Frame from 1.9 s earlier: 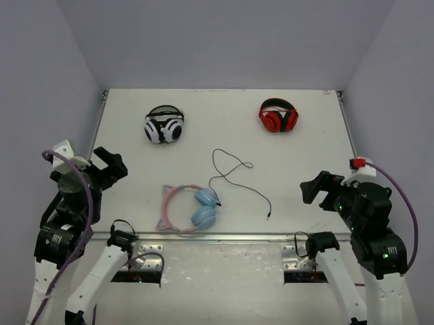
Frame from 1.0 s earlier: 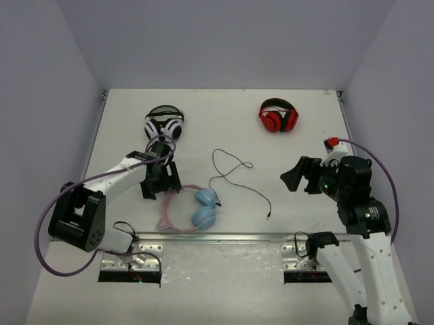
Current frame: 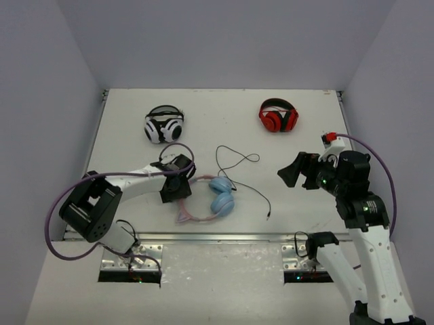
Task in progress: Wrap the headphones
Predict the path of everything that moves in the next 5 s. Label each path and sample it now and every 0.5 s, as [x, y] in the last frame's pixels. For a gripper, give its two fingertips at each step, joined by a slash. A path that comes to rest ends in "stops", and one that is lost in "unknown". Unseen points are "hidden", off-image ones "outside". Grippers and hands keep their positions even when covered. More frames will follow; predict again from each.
pink and blue cat-ear headphones: [207, 198] [205, 198] [205, 198] [205, 198] [204, 196] [187, 153] [188, 146] [193, 148] [199, 159] [200, 160] [199, 150]
black headphone cable: [241, 174] [241, 173] [241, 173] [241, 173] [241, 173] [235, 170] [236, 174] [235, 182] [235, 192] [235, 194] [236, 189]
robot's left gripper: [173, 200]/[184, 197] [175, 199]/[186, 197] [169, 210]/[184, 207] [175, 202]/[188, 200] [176, 203]/[176, 202] [152, 156]/[153, 155] [147, 142]/[148, 142] [158, 146]/[159, 146] [165, 151]/[166, 151] [167, 153]/[168, 154] [167, 147]/[168, 147]
robot's right gripper: [280, 171]/[301, 170] [275, 169]/[295, 169] [274, 168]/[293, 168] [273, 170]/[291, 169] [271, 169]/[289, 168] [241, 187]/[250, 174] [221, 165]/[231, 149] [217, 164]/[218, 146] [236, 153]/[249, 138] [234, 190]/[236, 170] [220, 187]/[220, 181]

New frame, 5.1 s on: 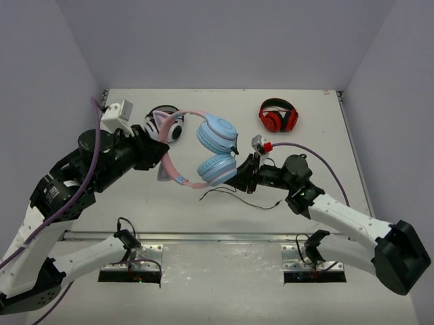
pink and blue cat-ear headphones: [199, 148] [161, 150] [196, 175] [234, 209] [239, 210] [239, 202] [241, 197] [242, 192] [236, 177] [219, 141] [208, 95]
black headphone cable: [236, 188] [249, 159] [264, 164] [255, 188] [252, 195] [247, 194] [248, 192] [251, 189] [248, 181] [231, 156] [215, 121]
robot's left gripper: [166, 146]/[167, 146] [128, 153]/[129, 153] [168, 168]/[169, 168] [214, 193]/[215, 193] [218, 191]/[219, 192] [217, 183]/[217, 183] [212, 178]/[213, 179] [216, 171]/[217, 171] [213, 159]/[214, 160] [188, 131]/[189, 131] [167, 102]/[168, 101]
robot's right gripper: [221, 179]/[221, 179] [282, 142]/[282, 142] [270, 127]/[270, 127] [242, 138]/[242, 138] [248, 149]/[248, 149] [249, 154]/[249, 154] [238, 161]/[238, 161] [218, 155]/[218, 155] [207, 158]/[209, 154] [201, 166]/[202, 164] [205, 181]/[205, 181]

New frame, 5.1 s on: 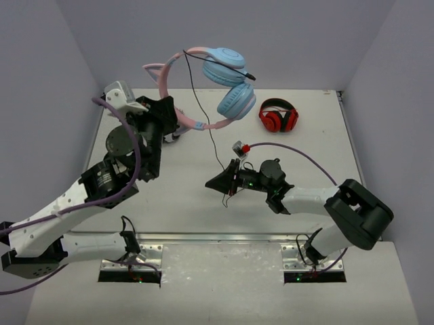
pink and blue cat-ear headphones: [206, 88] [195, 82] [199, 113] [214, 171] [221, 182] [228, 185] [227, 181] [228, 162] [224, 143] [215, 128] [210, 122]
black headphone cable: [213, 115] [204, 110] [210, 129] [228, 164] [233, 168] [235, 170] [235, 168] [234, 157] [229, 141] [222, 126] [217, 120]
robot's left gripper: [166, 98]/[167, 97] [149, 82]/[150, 82] [160, 131]/[161, 131] [182, 170]/[183, 170] [192, 175]/[193, 175] [197, 173]/[198, 173] [190, 164]/[191, 164] [190, 145]/[192, 145] [181, 129]/[183, 129] [172, 123]/[173, 122] [164, 121]/[166, 121]
robot's right gripper: [205, 184]/[205, 184] [211, 191]/[211, 191] [212, 169]/[212, 169] [234, 140]/[234, 140] [238, 130]/[238, 130] [241, 127]/[241, 127] [247, 131]/[247, 131] [232, 140]/[232, 139] [224, 153]/[224, 152] [224, 159]/[224, 159] [224, 167]/[225, 166]

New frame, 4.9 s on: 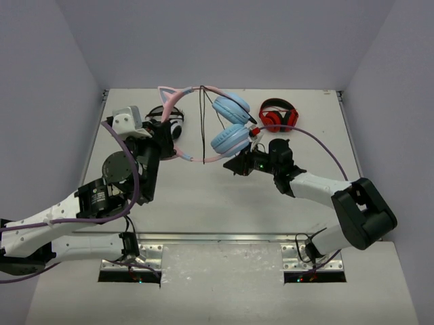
pink and blue cat-ear headphones: [210, 123] [211, 117] [214, 118] [207, 112] [199, 96] [192, 104] [187, 116] [193, 143] [212, 177] [219, 181] [222, 180]
black headphone cable: [216, 122] [218, 116] [222, 117] [215, 112] [207, 105] [197, 114] [190, 125] [196, 145] [216, 175] [221, 177] [222, 176]
robot's left gripper: [165, 122]/[167, 121] [167, 117]/[168, 117] [170, 117]/[171, 117] [164, 116]/[165, 116] [160, 103]/[161, 103] [151, 106]/[153, 106] [150, 120]/[151, 120] [161, 148]/[162, 147] [185, 171]/[187, 172] [190, 174]/[191, 174] [189, 168]/[190, 169]
robot's right gripper: [224, 164]/[225, 163] [223, 168]/[224, 167] [223, 171]/[227, 168] [226, 177]/[226, 177] [224, 188]/[224, 188] [217, 193]/[217, 193] [205, 199]/[205, 198] [207, 181]/[207, 180] [219, 158]/[219, 158] [228, 149]/[228, 149] [231, 149]/[232, 146]

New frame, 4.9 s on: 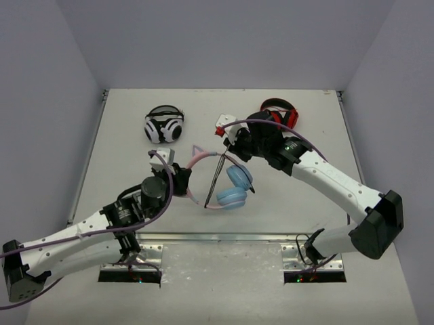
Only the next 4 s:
pink and blue cat-ear headphones: [221, 181] [224, 179] [230, 174] [226, 163] [220, 175] [224, 192] [227, 200] stops
black headphone cable: [222, 176] [226, 175] [232, 170] [229, 159] [224, 174] [228, 191] [231, 200] stops
robot's left gripper: [189, 170]/[190, 170] [192, 165]/[194, 166] [199, 155]/[200, 155] [198, 142]/[199, 143] [213, 150]/[213, 150] [223, 167]/[223, 168] [228, 178]/[229, 180] [222, 160]/[229, 173] [161, 117]/[186, 116]
robot's right gripper: [230, 148]/[231, 146] [234, 150]/[240, 141] [246, 149]/[256, 142] [281, 157]/[302, 163] [289, 149]/[311, 155] [282, 157]/[301, 160] [279, 159]/[298, 161] [278, 160]/[297, 162] [284, 165]/[308, 164]

